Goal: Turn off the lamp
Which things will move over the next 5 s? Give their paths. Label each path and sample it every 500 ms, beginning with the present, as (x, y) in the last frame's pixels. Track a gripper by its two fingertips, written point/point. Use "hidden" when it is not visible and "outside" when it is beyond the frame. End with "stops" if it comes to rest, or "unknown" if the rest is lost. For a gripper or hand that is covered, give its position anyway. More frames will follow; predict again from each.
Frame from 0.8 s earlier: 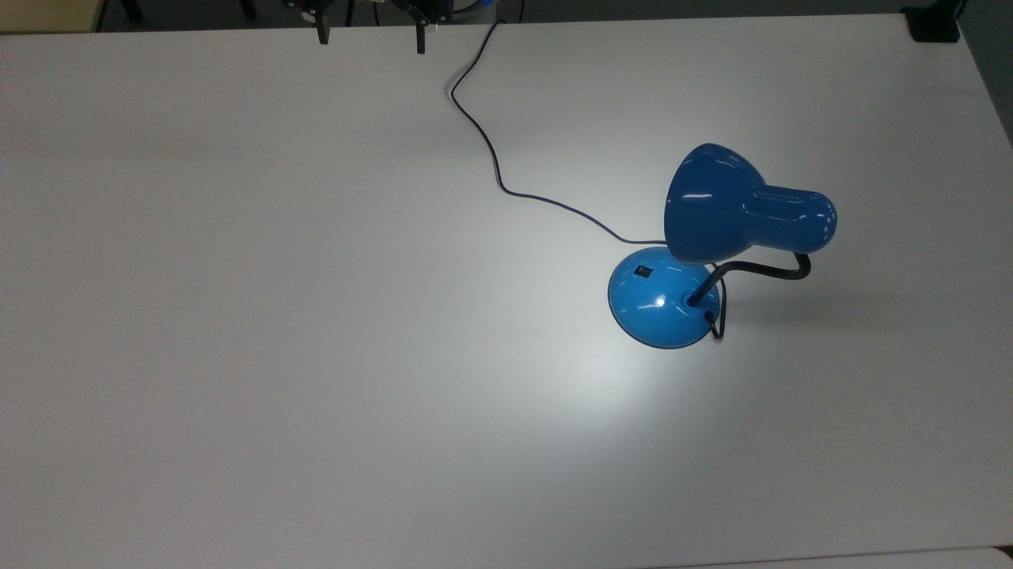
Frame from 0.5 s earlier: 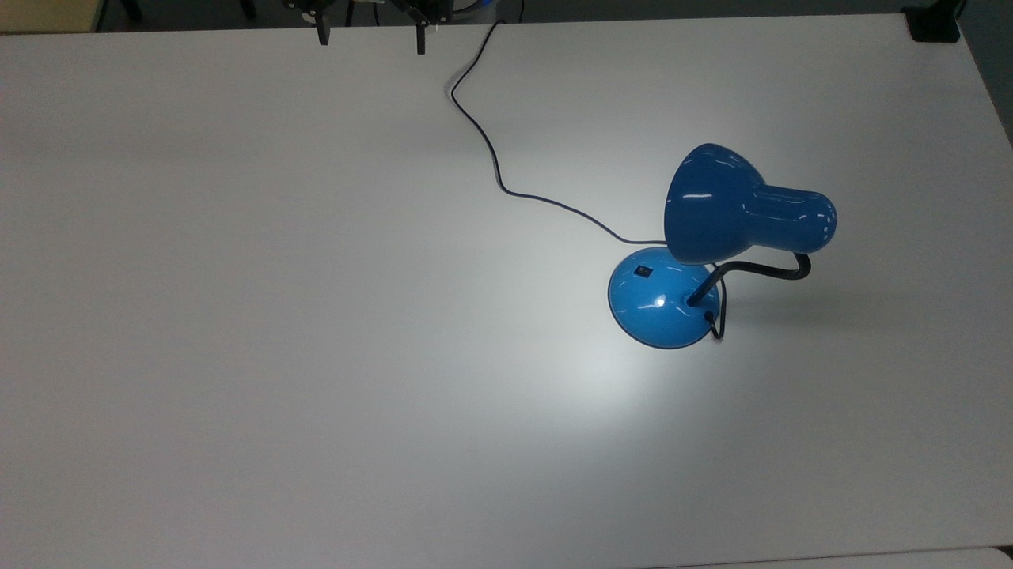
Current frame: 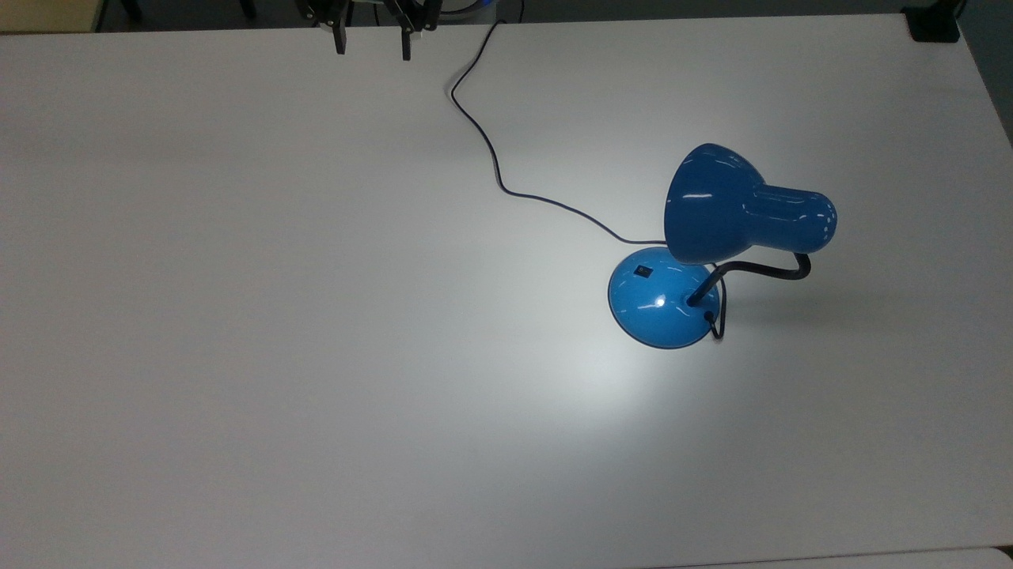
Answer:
gripper: (347, 47)/(408, 55) (382, 61)/(383, 61) (445, 101)/(446, 101) (541, 181)/(542, 181) (598, 222)/(599, 222) (626, 257)/(627, 257) (632, 269)/(633, 268) stops

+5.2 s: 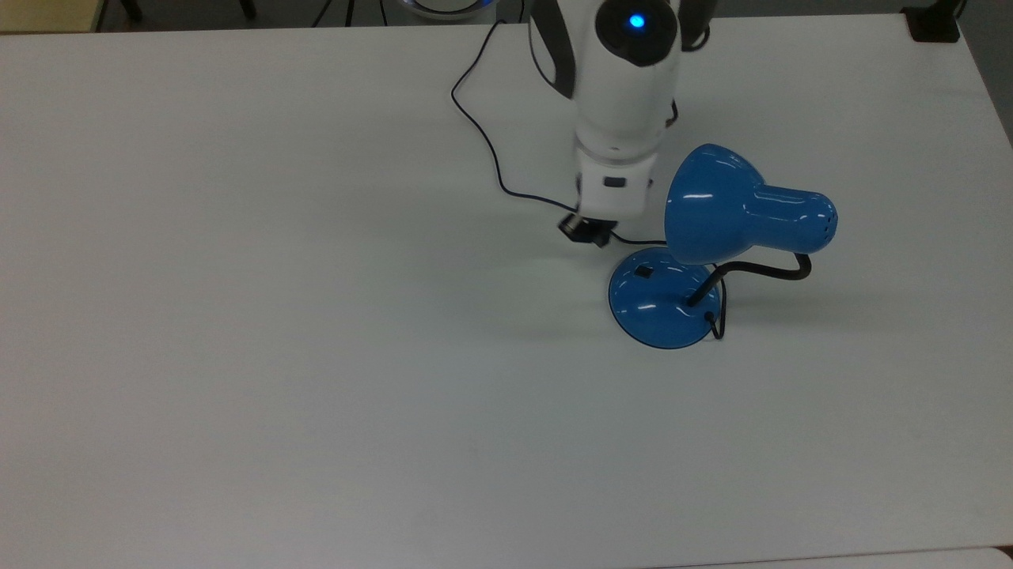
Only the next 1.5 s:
gripper: (609, 252)/(609, 251) (496, 180)/(497, 180) (400, 112)/(421, 113) (348, 80)/(432, 88)

